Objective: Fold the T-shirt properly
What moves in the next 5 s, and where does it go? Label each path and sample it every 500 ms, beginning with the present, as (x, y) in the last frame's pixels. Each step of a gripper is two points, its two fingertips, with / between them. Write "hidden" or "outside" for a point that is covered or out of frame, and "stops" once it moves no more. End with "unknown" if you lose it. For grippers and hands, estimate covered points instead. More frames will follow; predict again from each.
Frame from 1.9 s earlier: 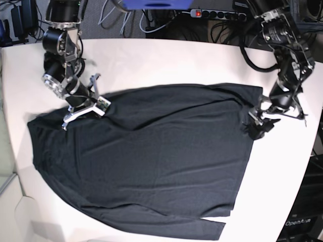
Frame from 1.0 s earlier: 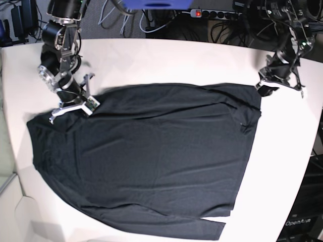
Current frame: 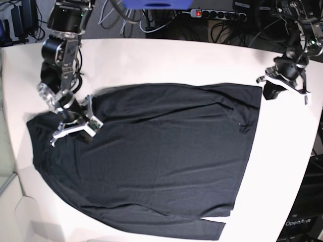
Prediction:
robot's left gripper: (266, 98)/(266, 98) (274, 113)/(274, 113) (264, 107)/(264, 107) (256, 84)/(256, 84) (253, 79)/(253, 79) (260, 79)/(251, 80) (263, 87)/(254, 88) (266, 96)/(257, 97) stops
robot's right gripper: (92, 138)/(88, 142) (59, 132)/(56, 135) (69, 122)/(69, 123) (62, 117)/(61, 117) (77, 98)/(76, 99) (76, 98)/(74, 99) (68, 106)/(57, 108) (64, 94)/(51, 94) (71, 102)/(57, 102) (86, 100)/(74, 98) (93, 110)/(82, 108)

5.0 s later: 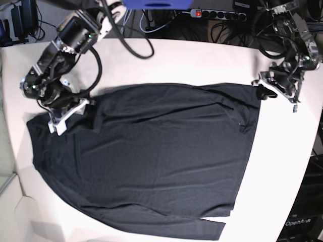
dark navy long-sleeved T-shirt: (148, 156) (148, 156) (149, 156) (149, 156) (149, 156) (149, 156) (149, 156) (149, 156) (149, 156) (145, 159) (144, 166)
robot's left gripper: (268, 96)/(258, 96) (268, 96)/(258, 97) (268, 98)/(258, 98) (255, 99)/(244, 96) (270, 88)/(251, 85) (267, 82)/(249, 83) (258, 91)/(241, 92) (249, 91)/(248, 92) (248, 98)/(248, 99) (255, 111)/(254, 111) (260, 124)/(259, 124)
robot's right gripper: (93, 110)/(82, 108) (92, 114)/(83, 112) (99, 118)/(98, 117) (98, 118)/(97, 117) (97, 118)/(96, 117) (96, 116)/(95, 116) (95, 115)/(94, 114) (95, 115)/(94, 114) (93, 116)/(91, 115) (85, 120)/(84, 119) (84, 129)/(82, 129)

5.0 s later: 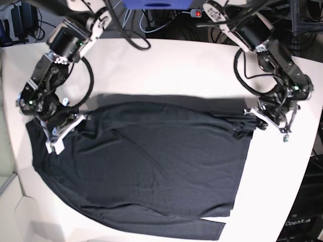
dark navy long-sleeved T-shirt: (144, 166) (143, 172) (143, 176) (143, 177) (143, 176) (144, 175) (144, 177) (144, 179) stops
robot's left gripper: (260, 124)/(259, 124) (261, 138)/(260, 138) (263, 150)/(262, 150) (263, 157)/(263, 157) (258, 151)/(257, 151) (255, 155)/(254, 155) (247, 165)/(246, 165) (250, 169)/(249, 169) (248, 173)/(247, 173) (245, 169)/(244, 169) (246, 172)/(243, 172)
robot's right gripper: (84, 129)/(82, 129) (77, 139)/(76, 139) (79, 147)/(78, 147) (78, 153)/(77, 153) (81, 149)/(80, 149) (89, 153)/(87, 154) (85, 158)/(84, 158) (86, 164)/(85, 165) (89, 167)/(88, 167) (86, 173)/(85, 173) (88, 173)/(86, 173)

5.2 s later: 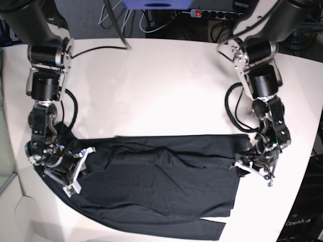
robot's left gripper: (251, 171)/(238, 174) (245, 162)/(232, 164) (231, 163)/(231, 163) (228, 157)/(228, 157) (234, 156)/(234, 156) (239, 155)/(239, 155) (243, 155)/(243, 155) (243, 153)/(243, 153) stops
robot's right gripper: (90, 171)/(84, 175) (86, 162)/(70, 168) (72, 151)/(72, 151) (90, 144)/(89, 144) (93, 147)/(93, 147) (108, 144)/(108, 145) (104, 147)/(103, 147) (104, 149)/(103, 149) (115, 161)/(114, 161) (106, 189)/(106, 190) (138, 149)/(138, 150)

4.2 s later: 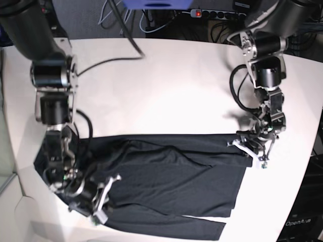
robot's right gripper: (117, 203)/(116, 203) (118, 158)/(118, 159) (148, 144)/(148, 145) (167, 140)/(166, 141) (175, 141)/(175, 141) (182, 143)/(182, 144) (177, 144)/(177, 145) (164, 151)/(163, 152) (141, 163)/(140, 163) (117, 189)/(116, 189) (152, 163)/(152, 163)

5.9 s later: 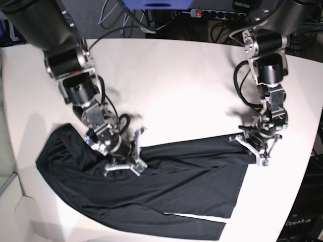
robot's left gripper: (247, 149)/(246, 149) (247, 148)/(247, 148) (247, 146)/(247, 146) (247, 146)/(247, 146) (247, 146)/(247, 146) (250, 145)/(249, 145) stops
robot's right gripper: (142, 162)/(141, 162) (104, 196)/(103, 197) (130, 166)/(130, 166) (128, 156)/(127, 157) (131, 156)/(130, 157) (94, 211)/(93, 212) (88, 173)/(88, 174) (81, 165)/(81, 166) (70, 160)/(69, 161) (83, 153)/(83, 154) (74, 146)/(74, 147)

